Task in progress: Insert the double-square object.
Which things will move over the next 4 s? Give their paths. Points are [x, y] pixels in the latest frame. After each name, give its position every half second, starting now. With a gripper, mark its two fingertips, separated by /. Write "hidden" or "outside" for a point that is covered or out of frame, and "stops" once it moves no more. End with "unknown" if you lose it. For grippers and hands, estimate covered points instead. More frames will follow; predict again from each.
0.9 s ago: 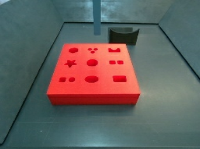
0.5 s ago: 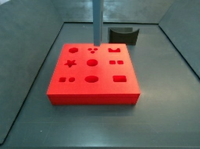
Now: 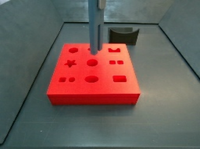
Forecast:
blue-gray double-square peg: [96, 21] [98, 25] [102, 28] [105, 30] [111, 33] [122, 36] [124, 37] [121, 38] [119, 38]
gripper: [104, 7]/[90, 4] [104, 12]/[94, 8] [100, 17]/[95, 12] [103, 17]/[99, 12] [114, 26]/[112, 20] [125, 28]/[123, 22] [128, 31]/[125, 24] [122, 31]/[119, 25] [123, 33]/[121, 26]

